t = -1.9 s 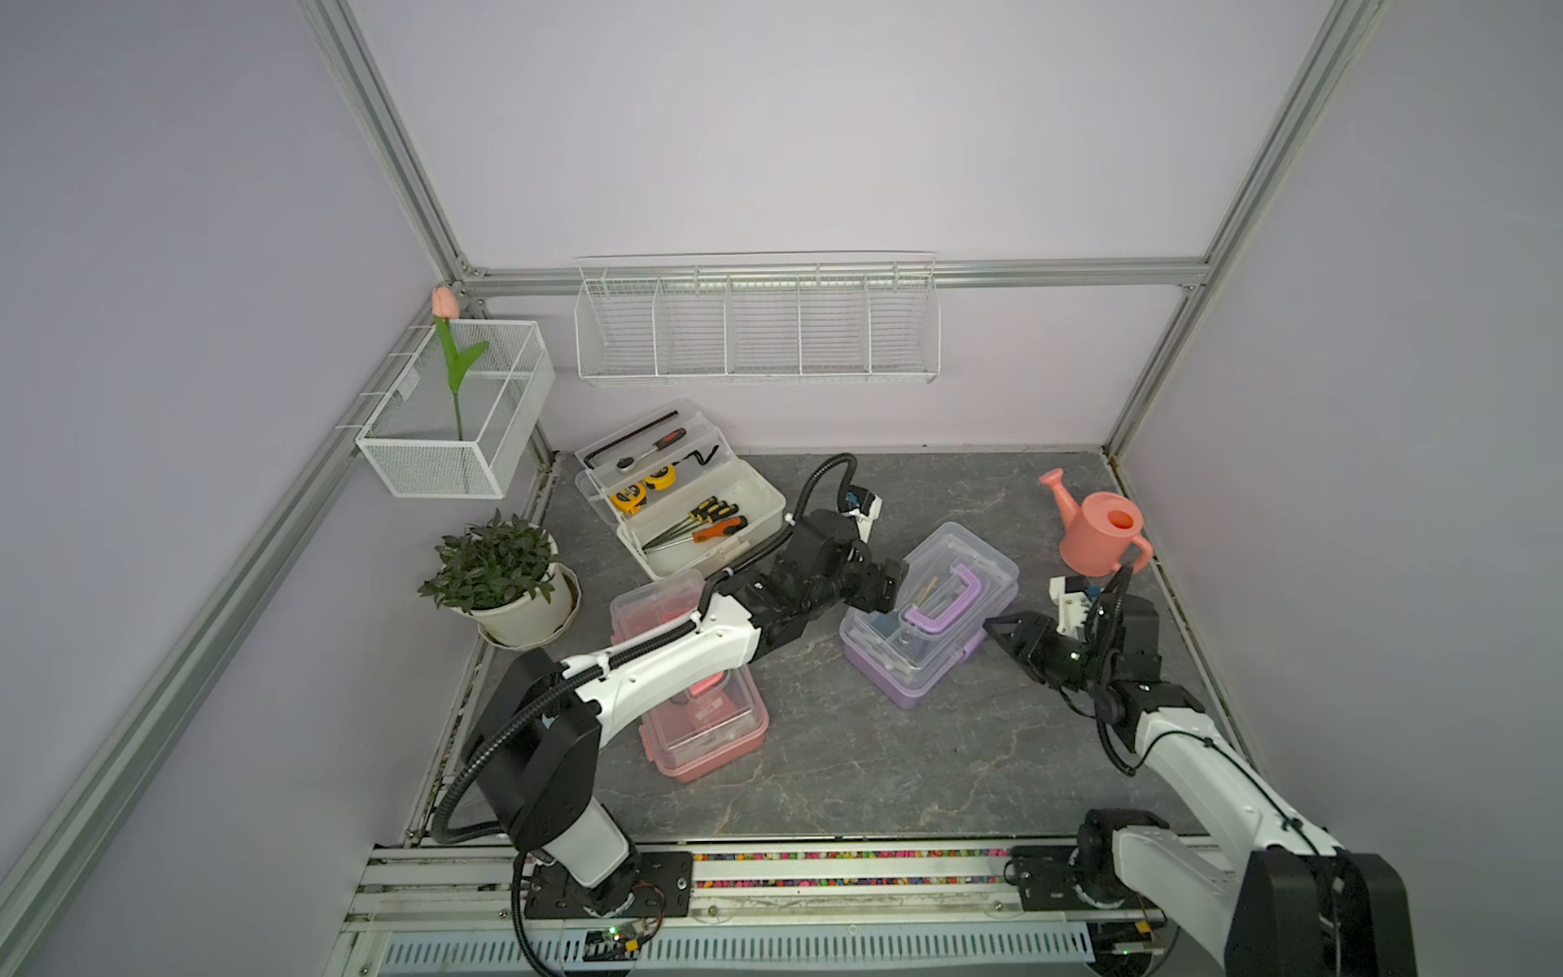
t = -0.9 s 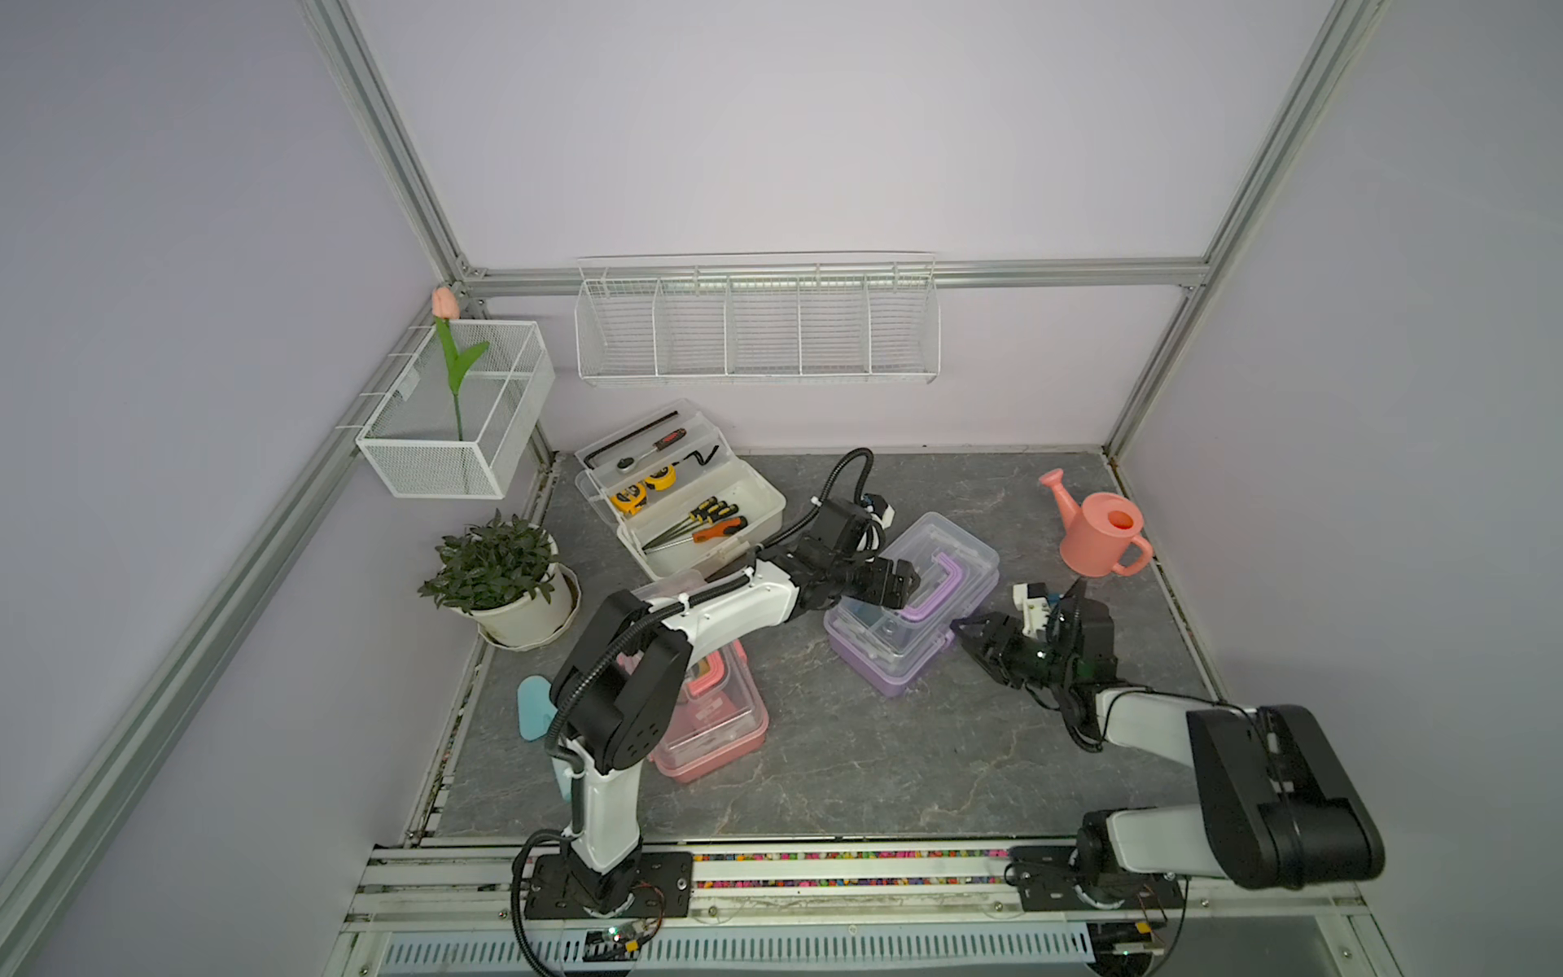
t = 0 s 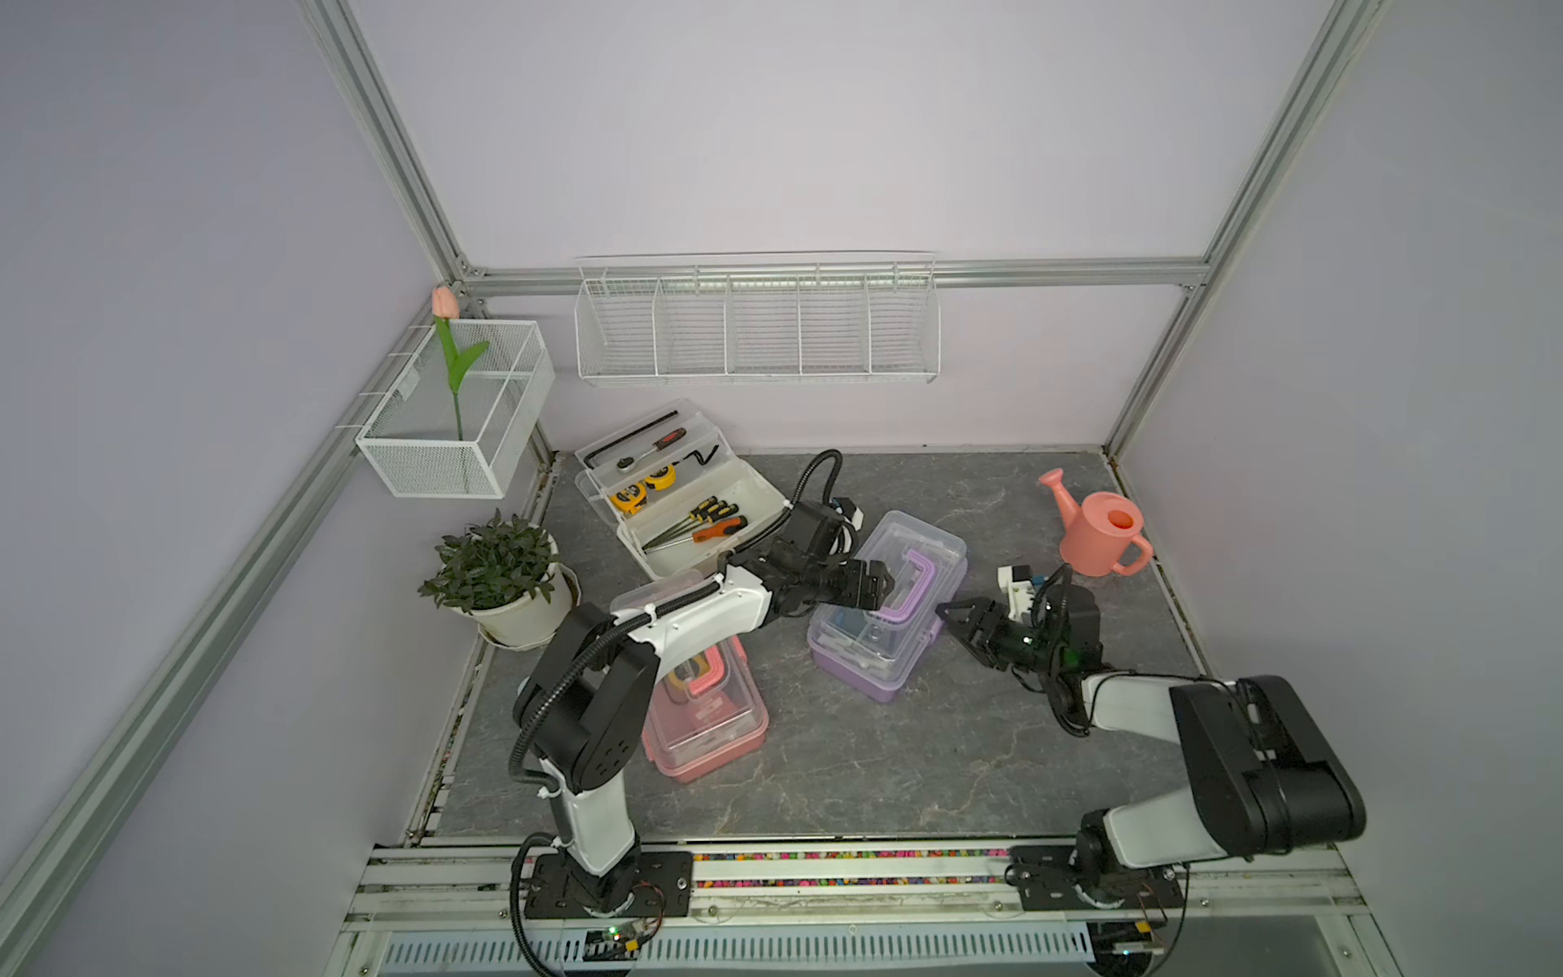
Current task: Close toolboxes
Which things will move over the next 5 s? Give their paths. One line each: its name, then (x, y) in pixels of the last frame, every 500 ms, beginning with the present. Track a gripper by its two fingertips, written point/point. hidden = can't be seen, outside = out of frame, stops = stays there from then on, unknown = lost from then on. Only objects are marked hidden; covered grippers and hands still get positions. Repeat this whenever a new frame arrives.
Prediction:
robot's left gripper: (844, 578)/(891, 584) (842, 576)/(889, 582) (842, 576)/(889, 582) (835, 563)/(886, 571) (842, 545)/(892, 553) stops
robot's right gripper: (937, 609)/(948, 626) (930, 613)/(939, 628) (932, 615)/(942, 631) (940, 609)/(959, 616) (933, 638)/(959, 628) (910, 645)/(938, 628) (897, 647)/(924, 625) (887, 656)/(913, 632) (906, 644)/(938, 624) (898, 632)/(929, 610) (900, 631)/(921, 614)

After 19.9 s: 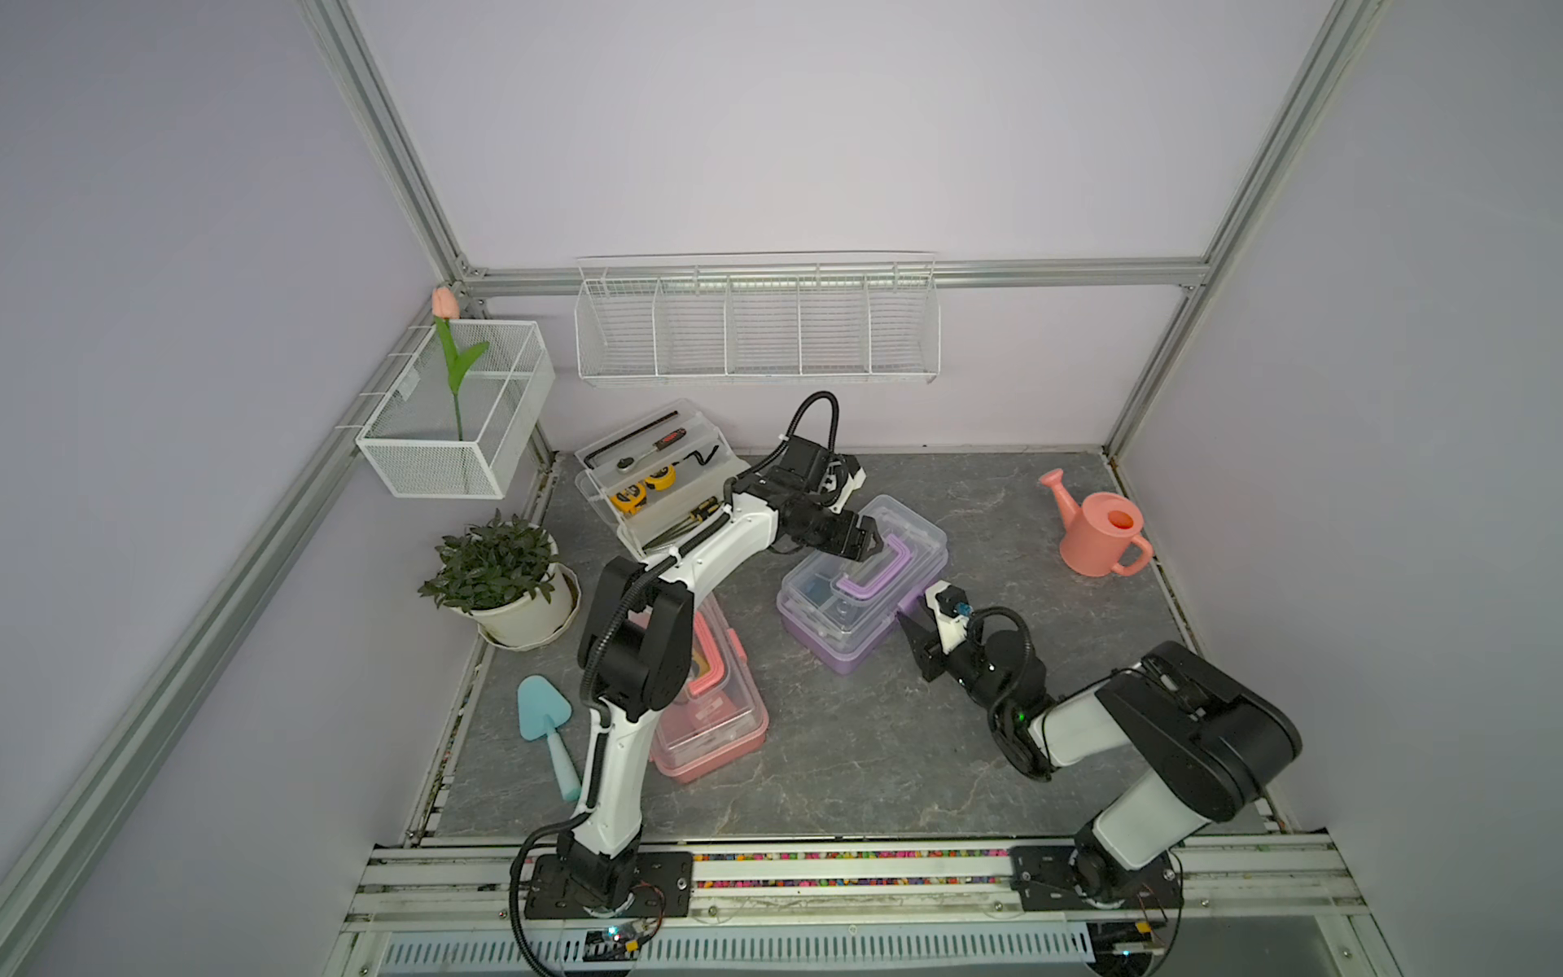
robot's right gripper: (898, 614)/(919, 601) (897, 610)/(914, 599) (896, 611)/(914, 600) (903, 614)/(920, 605) (894, 608)/(916, 597) (896, 599)/(914, 595) (898, 588)/(913, 590) (906, 580)/(917, 584) (904, 578)/(916, 587) (901, 589)/(913, 603) (899, 591)/(909, 604)

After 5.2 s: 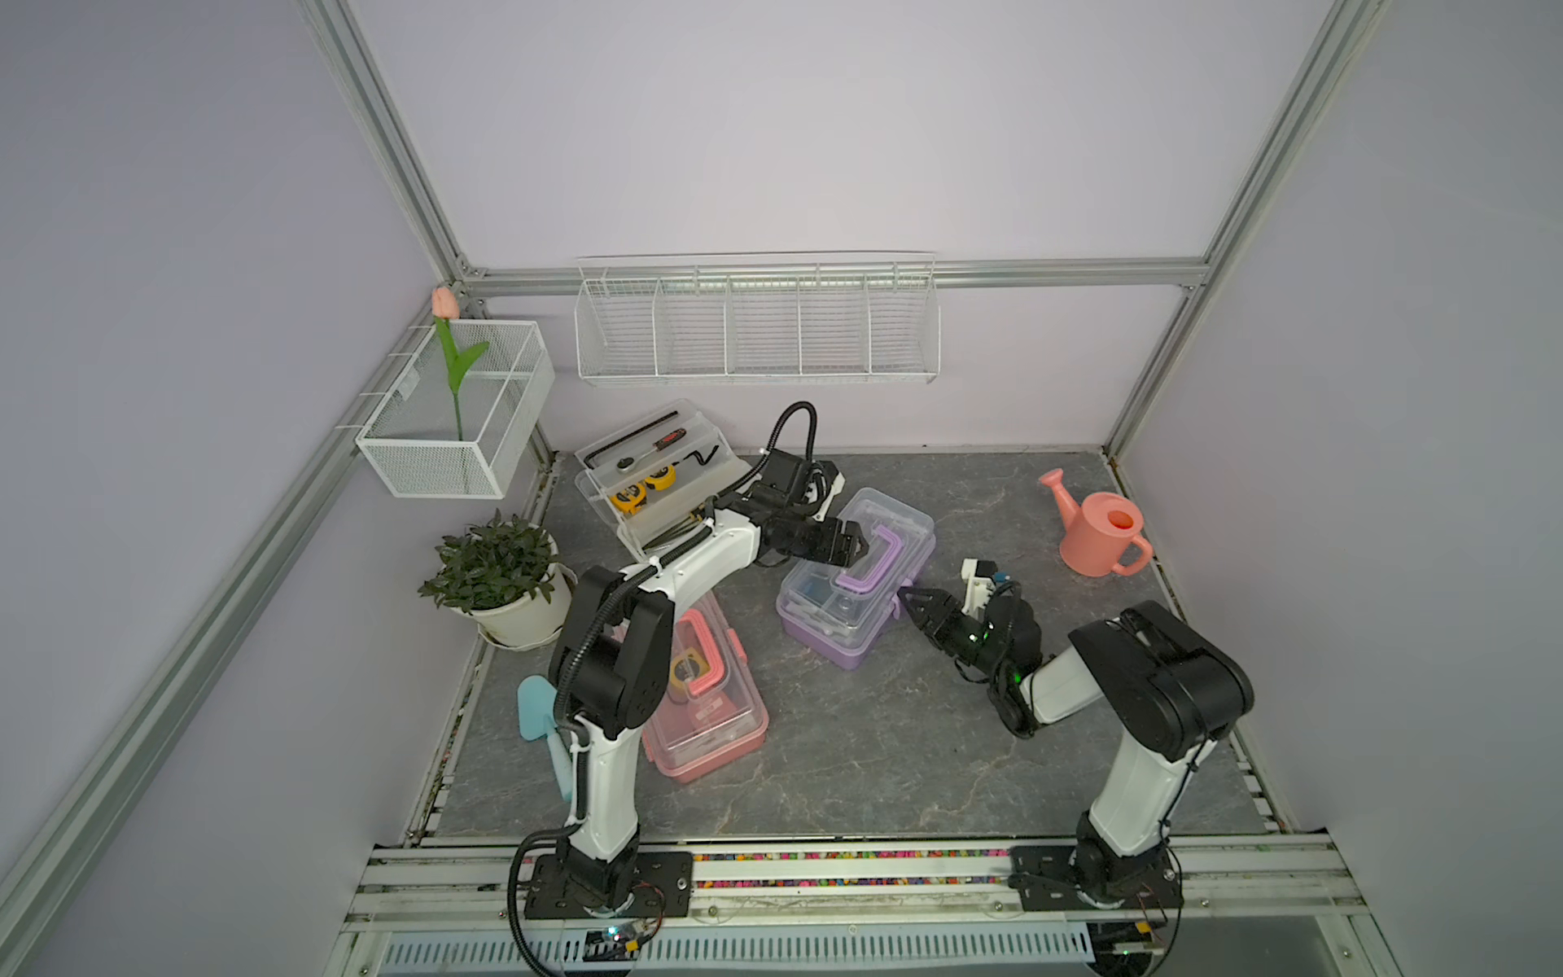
purple toolbox with clear lid: (855, 576) (852, 575) (851, 576) (855, 584) (858, 583) (880, 572) (922, 537) (947, 510) (950, 510) (969, 507) (982, 501)
robot's left gripper: (824, 545)/(867, 552) (822, 545)/(864, 550) (822, 543)/(863, 548) (807, 546)/(858, 550) (772, 590)/(826, 586) (817, 610)/(867, 598) (896, 562)/(938, 547) (931, 533)/(973, 523) (883, 492)/(929, 486) (944, 523)/(989, 519) (849, 502)/(901, 499)
robot's right gripper: (899, 591)/(909, 603) (898, 585)/(905, 597) (896, 582)/(903, 594) (915, 578)/(930, 588) (954, 571)/(998, 585) (969, 582)/(1012, 599) (976, 584)/(1021, 601) (985, 585)/(1030, 603) (976, 589)/(1019, 604) (975, 585)/(1021, 598) (917, 568)/(959, 573)

